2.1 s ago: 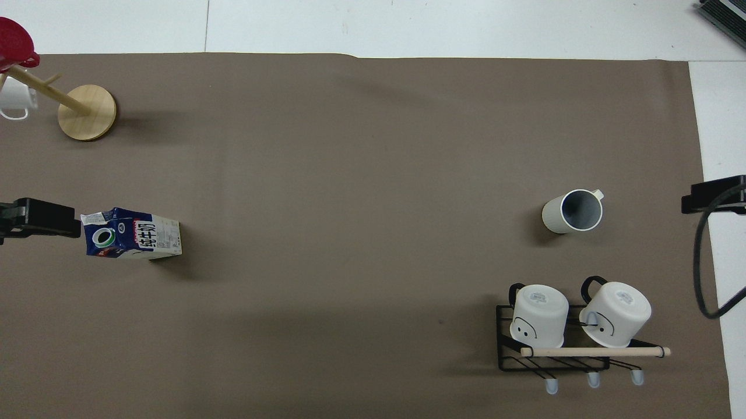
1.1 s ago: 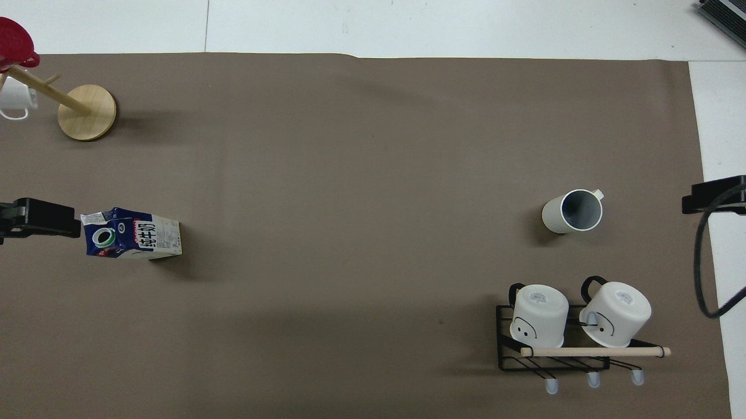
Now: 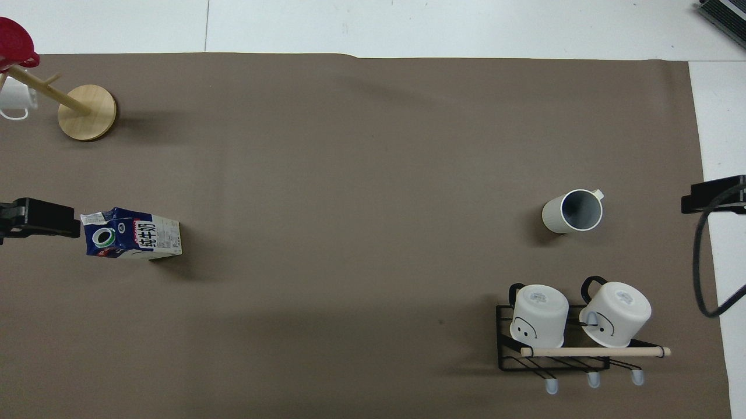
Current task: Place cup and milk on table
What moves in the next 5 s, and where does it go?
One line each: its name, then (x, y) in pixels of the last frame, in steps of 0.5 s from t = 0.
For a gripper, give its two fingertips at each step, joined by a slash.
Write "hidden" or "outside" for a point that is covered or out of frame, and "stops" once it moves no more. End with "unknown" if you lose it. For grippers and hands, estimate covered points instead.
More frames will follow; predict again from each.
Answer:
robot's right gripper: outside/(688, 205) outside/(688, 205) outside/(688, 205) outside/(688, 206) outside/(689, 201) outside/(688, 203) outside/(687, 204) outside/(687, 205) outside/(681, 205) (705, 200)/(642, 199) (658, 199)/(602, 198)

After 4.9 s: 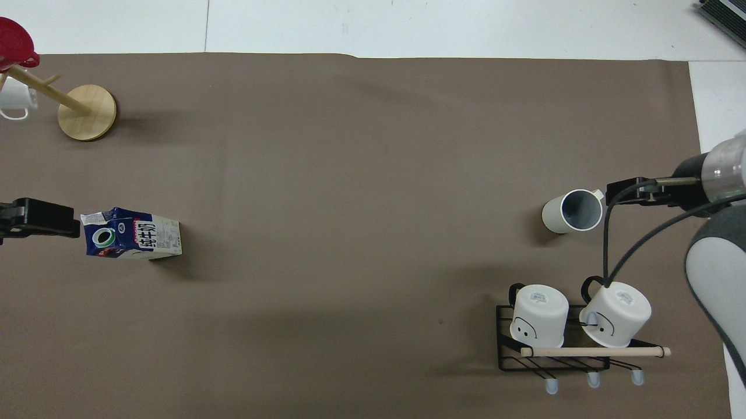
white cup with grey interior: (572, 212) (572, 212) (572, 212) (572, 212) (572, 212) (572, 212) (574, 210) (577, 198) (591, 190) (618, 199) (597, 197)
robot's right gripper: (666, 199)/(609, 198) (620, 199)/(570, 197) (584, 195)/(539, 193) (576, 203)/(533, 201) (575, 207)/(534, 200) (567, 206)/(539, 200) (554, 201)/(552, 201) (556, 188)/(554, 188) (572, 180)/(570, 180) (605, 190)/(602, 190) (596, 190)/(594, 189)

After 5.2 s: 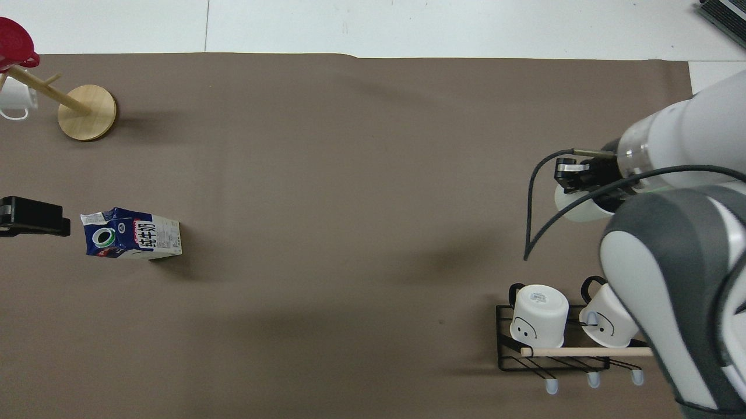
white cup with grey interior: (590, 197) (498, 199) (444, 206) hidden hidden hidden hidden hidden hidden (373, 208) (373, 208)
robot's left gripper: (61, 227)/outside (61, 227)/outside (57, 227)/outside (58, 227)/outside (56, 227)/outside (56, 227)/outside (56, 227)/outside (57, 228)/outside (73, 230)/(4, 240) (114, 229)/(56, 237) (135, 236)/(84, 244)
robot's right gripper: (570, 187)/(568, 187) (474, 190)/(472, 189) (425, 200)/(423, 200) (383, 205)/(381, 204) (361, 206)/(359, 205) (359, 204)/(357, 204) (361, 205)/(355, 203) (376, 209)/(341, 195) (388, 197)/(344, 178) (463, 187)/(410, 172) (544, 179)/(486, 170)

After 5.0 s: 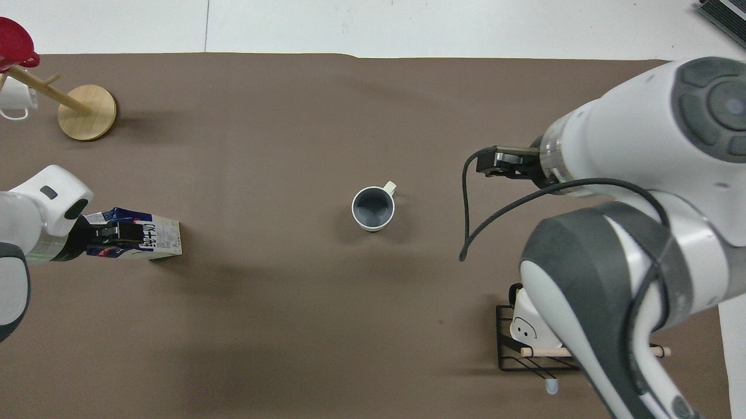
blue and white milk carton: (132, 234) (131, 231) (129, 227) (178, 203) (250, 198) (292, 206) (295, 204) (301, 205) stops
robot's left gripper: (136, 237)/(85, 244) (126, 239)/(99, 243) (122, 227)/(97, 231) (169, 201)/(145, 207) (250, 196)/(228, 202) (293, 204)/(273, 209) (295, 203)/(274, 207) (304, 208)/(283, 211) (304, 208)/(283, 211) (307, 207)/(279, 211) (313, 199)/(264, 205)
robot's right gripper: (551, 178)/(493, 169) (610, 182)/(550, 174) (676, 190)/(615, 181) (734, 200)/(671, 191) outside/(687, 205) outside/(700, 211) outside/(688, 208) stops

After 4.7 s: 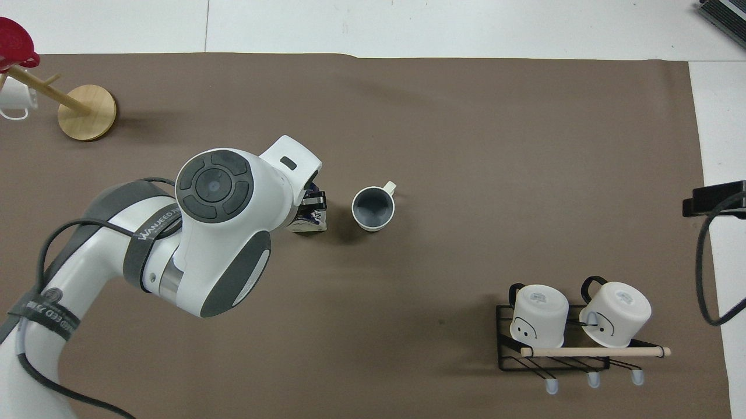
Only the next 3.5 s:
robot's left gripper: (307, 206)/(274, 210) (305, 193)/(252, 199) (214, 183)/(154, 185) (138, 190)/(74, 194) (114, 194)/(47, 200) (100, 191)/(33, 198) (93, 190)/(25, 198) (91, 191)/(23, 200)

